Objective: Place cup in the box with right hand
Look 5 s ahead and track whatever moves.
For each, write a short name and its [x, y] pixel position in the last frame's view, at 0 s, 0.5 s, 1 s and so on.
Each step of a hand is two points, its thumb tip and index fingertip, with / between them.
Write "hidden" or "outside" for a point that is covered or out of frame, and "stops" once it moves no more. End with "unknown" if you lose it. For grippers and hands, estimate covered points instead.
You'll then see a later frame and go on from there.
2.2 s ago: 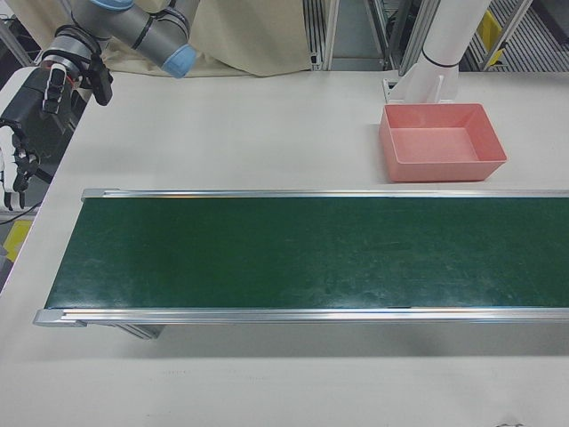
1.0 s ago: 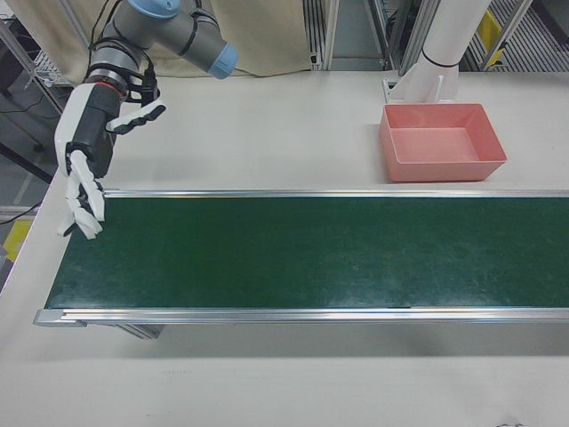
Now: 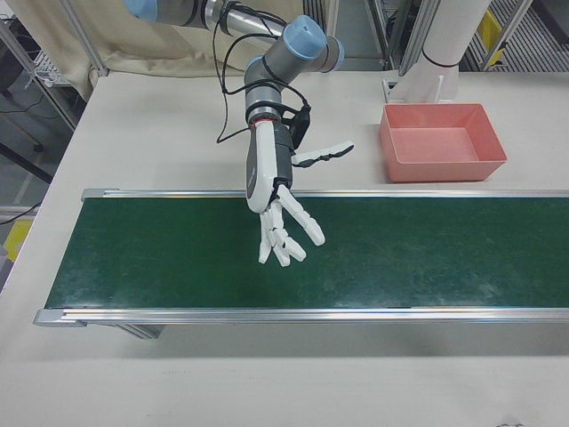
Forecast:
blue plastic cup: hidden hidden hidden hidden hidden [567, 240] [552, 235] [537, 230] [502, 229] [470, 229] [442, 229]
white five-fingered robot hand: [352, 144]/[321, 243] [379, 163]/[354, 255] [386, 176]/[362, 266] [390, 188]/[366, 277] [394, 194]/[369, 282] [396, 194]/[372, 282] [400, 192]/[377, 281] [404, 190]/[382, 279] [413, 188]/[395, 275] stops

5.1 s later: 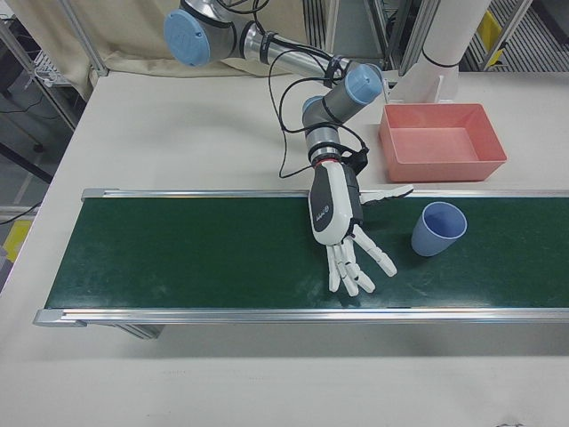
blue plastic cup: [438, 229] [402, 228] [405, 197] [414, 160] [426, 126] [457, 108] [488, 90] [482, 109] [467, 137] [460, 151] [460, 148]
white five-fingered robot hand: [413, 188]/[394, 274] [412, 188]/[393, 275] [424, 163]/[408, 240] [438, 133]/[426, 199] [453, 103]/[445, 160] [479, 83]/[474, 138] [504, 63]/[504, 116] [502, 51]/[514, 109] [493, 42]/[518, 107] [473, 41]/[501, 116] [442, 50]/[463, 137]

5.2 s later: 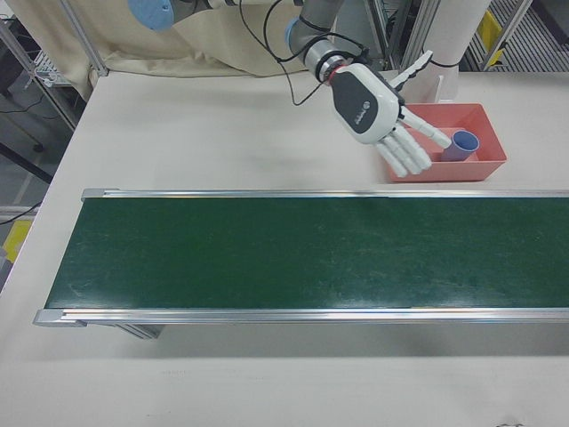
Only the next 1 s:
white five-fingered robot hand: [431, 52]/[449, 144] [298, 79]/[297, 181] [166, 106]/[144, 218]

